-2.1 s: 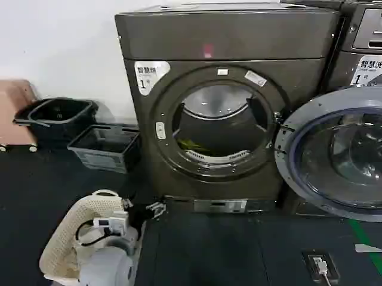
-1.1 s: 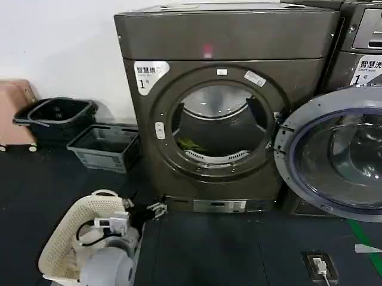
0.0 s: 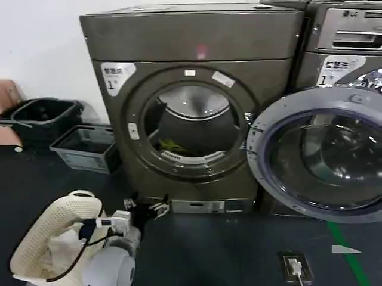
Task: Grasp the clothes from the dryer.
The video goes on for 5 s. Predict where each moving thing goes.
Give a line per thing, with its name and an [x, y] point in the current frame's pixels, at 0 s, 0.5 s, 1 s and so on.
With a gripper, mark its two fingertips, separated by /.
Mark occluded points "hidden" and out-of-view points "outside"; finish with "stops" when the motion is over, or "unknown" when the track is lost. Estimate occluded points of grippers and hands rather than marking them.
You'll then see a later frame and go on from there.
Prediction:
yellow cloth: [172, 147] [164, 147] [156, 148] [149, 148] [146, 149] [145, 151] [143, 155] [139, 161] [136, 166] [134, 172] [130, 178]

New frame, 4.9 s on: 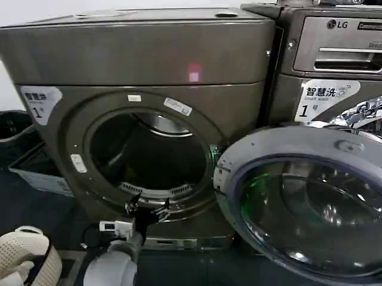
yellow cloth: [131, 177] [128, 184] [124, 192] [120, 201] [119, 206] [119, 207] hidden hidden hidden hidden hidden
black robot gripper: [141, 193]/[169, 198] [140, 193]/[168, 199] [140, 194]/[168, 199] [141, 194]/[170, 200] [141, 192]/[169, 198] [144, 187]/[167, 204] [146, 185]/[155, 209] [144, 185]/[140, 209] [143, 188]/[137, 210] [142, 191]/[138, 213] [143, 195]/[141, 214]

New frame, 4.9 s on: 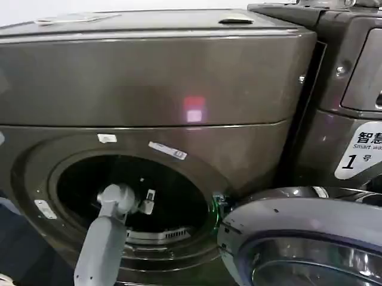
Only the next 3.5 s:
yellow cloth: hidden hidden hidden [177, 211] [175, 193] [171, 178] stops
black robot gripper: [142, 194]/[139, 214] [149, 198]/[147, 213] [156, 202]/[156, 211] [163, 204]/[165, 208] [166, 184]/[168, 187] [162, 167]/[166, 169] [160, 163]/[163, 165] [158, 162]/[162, 163]

